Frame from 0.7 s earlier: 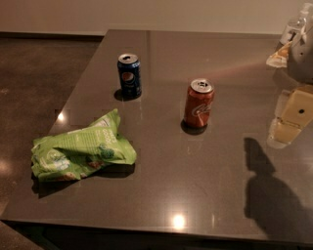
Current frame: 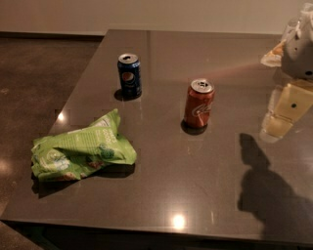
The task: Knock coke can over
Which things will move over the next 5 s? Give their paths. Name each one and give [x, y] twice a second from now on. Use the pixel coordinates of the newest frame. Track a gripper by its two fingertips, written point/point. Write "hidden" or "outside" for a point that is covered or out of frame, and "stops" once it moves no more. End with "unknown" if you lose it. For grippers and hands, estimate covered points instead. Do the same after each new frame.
red coke can: [199, 104] [199, 104] [199, 104] [199, 104] [199, 104] [199, 103] [200, 100] [202, 97] [208, 95] [217, 95] [219, 101]
robot gripper: [267, 138]/[262, 62] [244, 134]/[247, 63] [221, 130]/[231, 64] [207, 128]/[220, 67] [197, 127]/[212, 69] [192, 123]/[207, 71] [192, 114]/[203, 73] [192, 105]/[200, 75] [199, 101]/[203, 75] [208, 103]/[209, 76] [210, 111]/[211, 84]

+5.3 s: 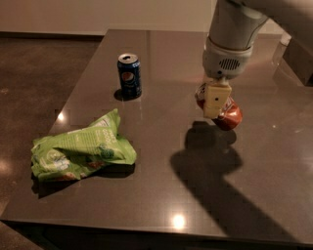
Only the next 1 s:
red coke can: [219, 106] [210, 112] [187, 123]
robot gripper: [210, 117]/[210, 89] [211, 126]/[210, 91] [211, 143]/[208, 84]

